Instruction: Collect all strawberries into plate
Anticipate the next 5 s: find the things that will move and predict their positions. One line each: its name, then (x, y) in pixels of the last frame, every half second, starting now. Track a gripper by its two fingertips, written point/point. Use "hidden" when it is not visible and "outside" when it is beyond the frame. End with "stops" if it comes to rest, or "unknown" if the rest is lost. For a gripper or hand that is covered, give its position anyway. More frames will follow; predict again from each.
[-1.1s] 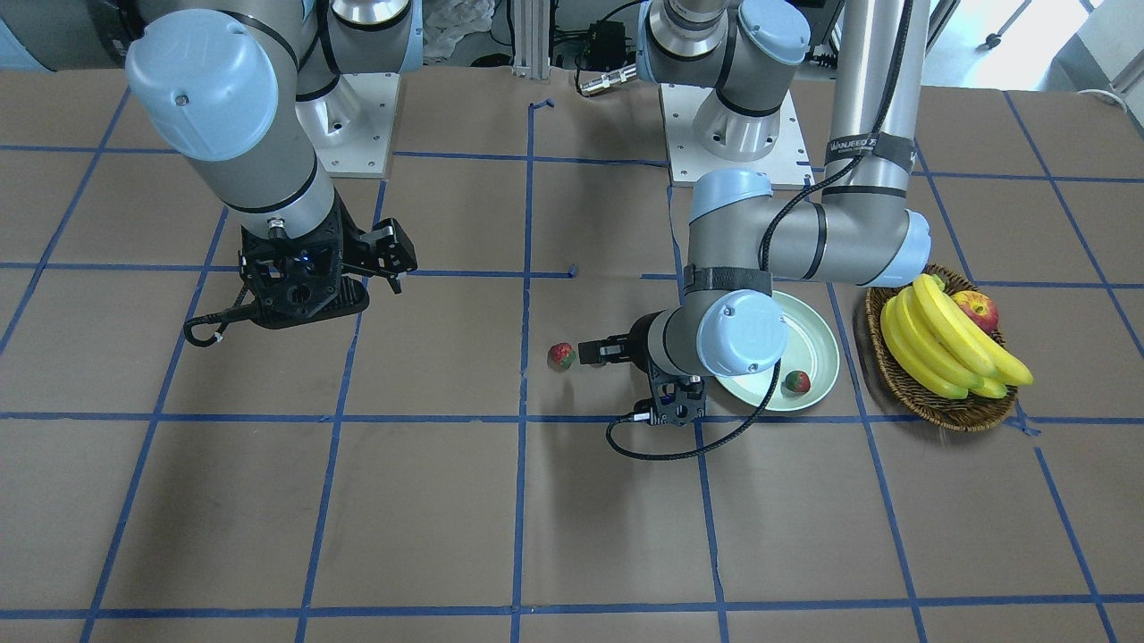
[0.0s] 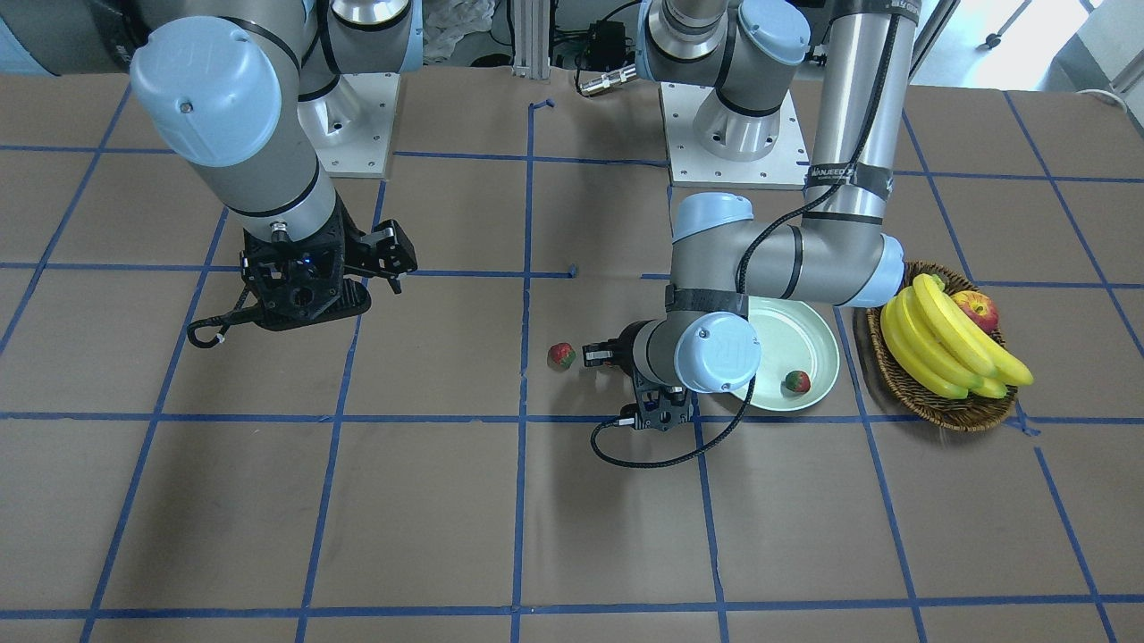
robot's left gripper: (621, 349)/(602, 351) (679, 358)/(657, 358) (752, 351)/(731, 349) (774, 348)/(739, 344) (749, 355)/(686, 354) (665, 349)/(604, 356) (602, 347)/(545, 360) (583, 349)/(538, 360) (584, 354)/(565, 358) (666, 357)/(644, 357) (764, 346)/(742, 343)

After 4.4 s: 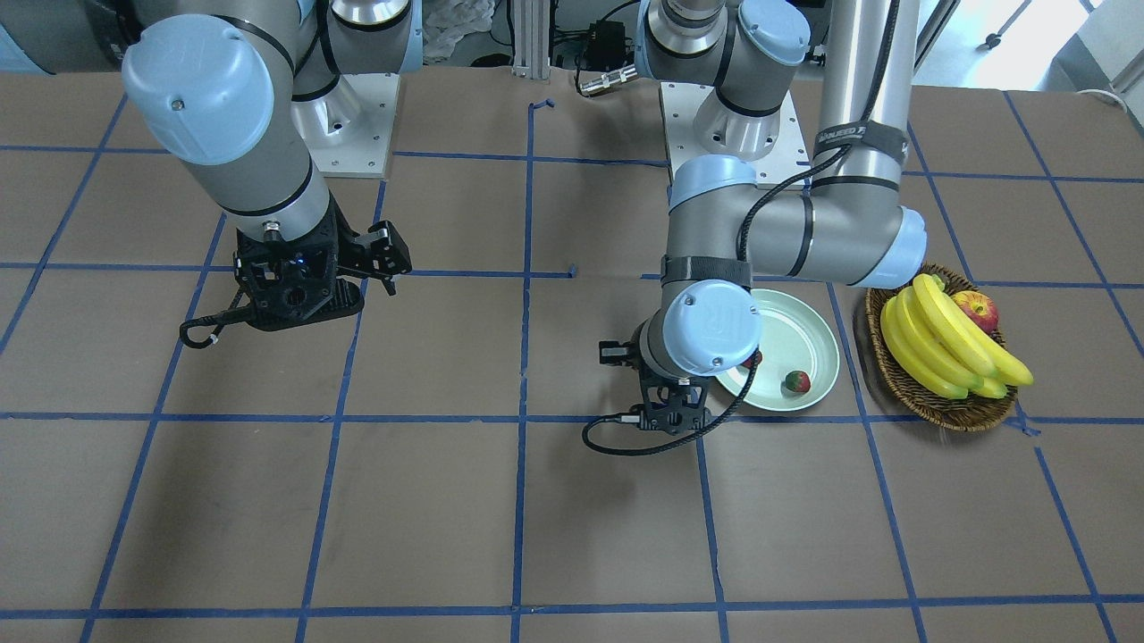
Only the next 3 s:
robot's left gripper: (653, 358)/(631, 359) (756, 348)/(734, 344) (796, 346)/(768, 340) (823, 375)/(756, 368) (857, 355)/(779, 359) (819, 276)/(738, 279) (802, 256)/(720, 260)
robot's right gripper: (390, 290)/(308, 307) (390, 290)/(308, 307) (390, 289)/(309, 306) (382, 283)/(298, 298) (364, 272)/(276, 278) stops

